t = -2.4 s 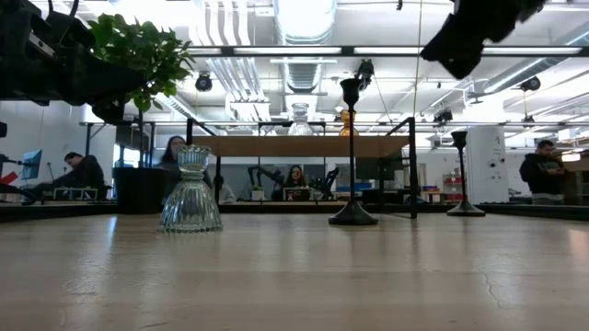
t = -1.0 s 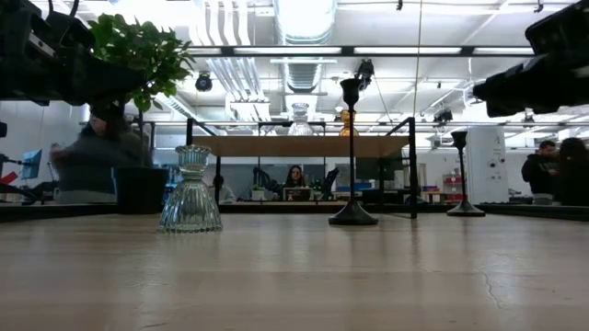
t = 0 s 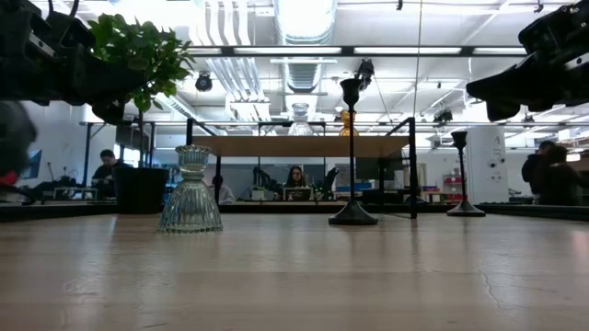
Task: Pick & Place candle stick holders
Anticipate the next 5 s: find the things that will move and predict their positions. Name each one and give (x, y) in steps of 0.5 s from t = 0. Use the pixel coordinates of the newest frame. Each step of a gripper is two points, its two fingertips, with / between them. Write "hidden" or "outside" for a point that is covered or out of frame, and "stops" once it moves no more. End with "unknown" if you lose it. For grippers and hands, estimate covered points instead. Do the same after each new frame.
clear ribbed glass candle holder: (191, 189) (191, 189) (191, 189) (191, 189) (191, 189) (191, 189) (191, 189) (191, 189) (191, 189) (200, 189) (213, 189)
robot's left gripper: (148, 91)/(146, 89) (148, 91)/(146, 89) (148, 91)/(146, 89) (149, 72)/(147, 69) (136, 85)/(133, 83) (133, 162)/(123, 156) (148, 170)/(134, 162) (159, 178)/(148, 169) (185, 173)/(173, 168) (202, 183)/(191, 176) (208, 196)/(195, 188)

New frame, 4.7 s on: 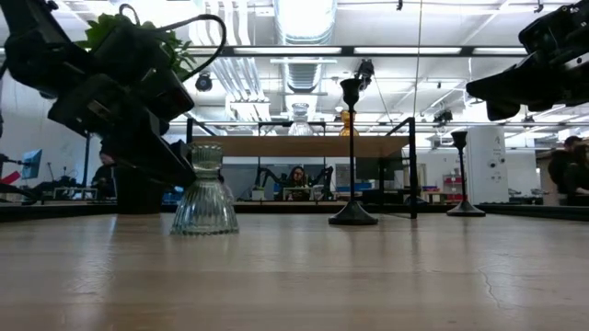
clear ribbed glass candle holder: (205, 189) (218, 189) (224, 189) (225, 189) (225, 189) (225, 189) (221, 186) (241, 123) (255, 64) (254, 76) (252, 109)
robot's left gripper: (204, 184)/(191, 176) (211, 195)/(202, 187) (221, 186)/(210, 173) (233, 173)/(218, 160) (244, 173)/(228, 160) (249, 180)/(233, 164) (246, 176)/(238, 168) (269, 123)/(263, 109) (270, 60)/(270, 51) (256, 61)/(263, 57) (255, 100)/(264, 99)

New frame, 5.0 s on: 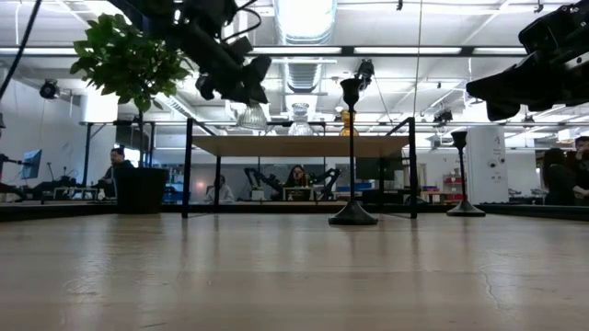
clear ribbed glass candle holder: (252, 109) (248, 117) (246, 122) (247, 124) stops
robot's left gripper: (255, 100)/(264, 99) (249, 108)/(258, 107) (239, 112)/(249, 111) (241, 117)/(250, 115) (246, 118)/(255, 116) (248, 122)/(257, 120) (247, 122)/(258, 121) (245, 122)/(260, 120) (244, 120)/(262, 118) (238, 120)/(255, 118) (233, 109)/(250, 106)

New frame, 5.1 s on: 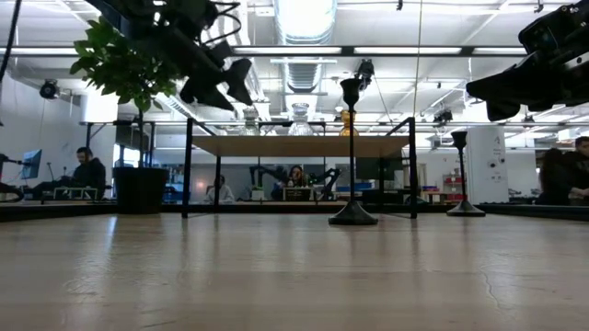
robot's left gripper: (232, 105)/(249, 101) (220, 74)/(234, 65) (185, 10)/outside outside outside outside outside outside outside outside outside

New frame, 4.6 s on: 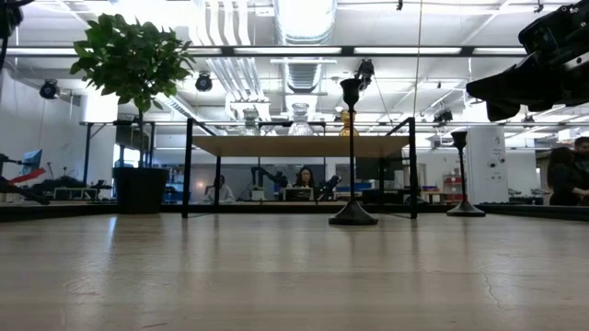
black metal candlestick holder: hidden hidden hidden hidden hidden hidden hidden (218, 4) (245, 18) (248, 45) (251, 71)
robot's left gripper: outside outside outside outside outside outside outside outside (251, 1)/outside (261, 36)/(263, 35) (258, 57)/(260, 57)

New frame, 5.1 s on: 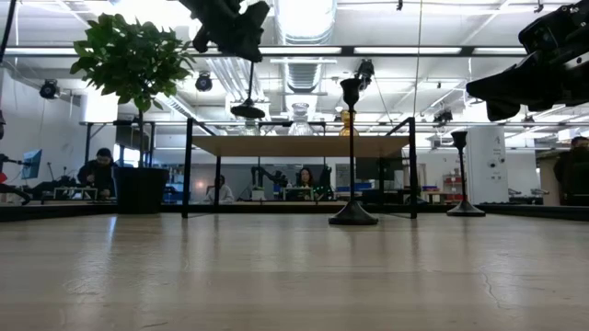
black metal candlestick holder: (251, 76) (243, 86) (240, 91) (239, 95) stops
robot's left gripper: (257, 59)/(259, 59) (246, 69)/(249, 68) (242, 79)/(245, 79) (243, 81)/(245, 81) (243, 83)/(245, 83) (243, 87)/(245, 87) (244, 91)/(248, 90) (244, 90)/(248, 89) (242, 90)/(246, 90) (243, 91)/(249, 90) (226, 86)/(239, 83)

